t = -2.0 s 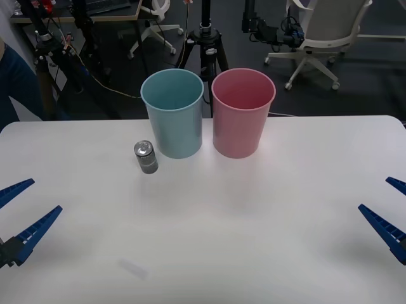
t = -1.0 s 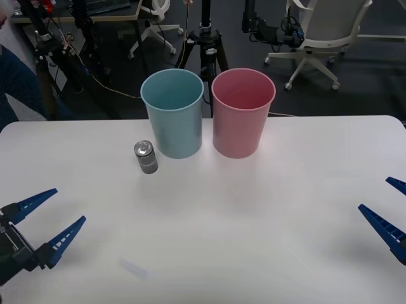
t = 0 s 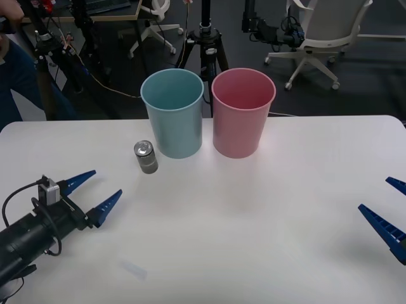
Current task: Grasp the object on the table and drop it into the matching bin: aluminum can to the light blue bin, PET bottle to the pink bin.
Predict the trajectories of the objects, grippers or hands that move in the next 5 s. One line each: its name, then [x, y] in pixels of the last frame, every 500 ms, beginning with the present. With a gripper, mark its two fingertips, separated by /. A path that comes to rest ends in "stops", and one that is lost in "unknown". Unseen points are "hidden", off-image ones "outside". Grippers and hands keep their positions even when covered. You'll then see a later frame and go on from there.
silver aluminum can: [146, 157] [146, 157] [146, 157] [146, 157] [146, 157] [146, 157] [145, 157] [139, 159] [117, 165] [94, 164] [80, 150]
robot's left gripper: [120, 191]/[95, 173] [138, 183]/[112, 167] [149, 175]/[124, 159] [161, 168]/[135, 154] [162, 164]/[136, 151] [163, 159]/[137, 148] [154, 154]/[146, 151] [151, 151]/[149, 151] [126, 157]/[124, 156] [100, 162]/[98, 161] [82, 144]/[80, 143]

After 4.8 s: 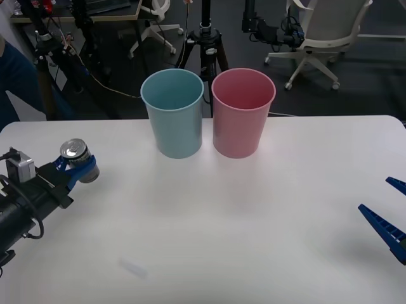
silver aluminum can: [80, 161] [80, 133] [94, 105] [129, 77] [155, 59] [167, 65] [167, 98] [167, 120] hidden hidden hidden
robot's left gripper: [89, 153]/[87, 152] [78, 129]/[76, 128] [106, 94]/[104, 93] [143, 67]/[142, 66] [166, 51]/[165, 50] [177, 52]/[175, 51] [182, 53]/[171, 47] [191, 58]/[162, 40] [190, 56]/[161, 39] [164, 55]/[135, 37] [134, 73]/[105, 51]

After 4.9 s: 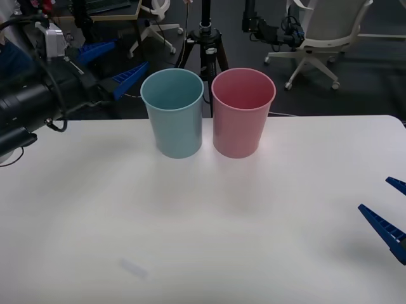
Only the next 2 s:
robot's left gripper: [142, 66]/[113, 45] [112, 105]/[84, 81] [96, 149]/[69, 123] [81, 196]/[53, 172] [58, 221]/[28, 199]

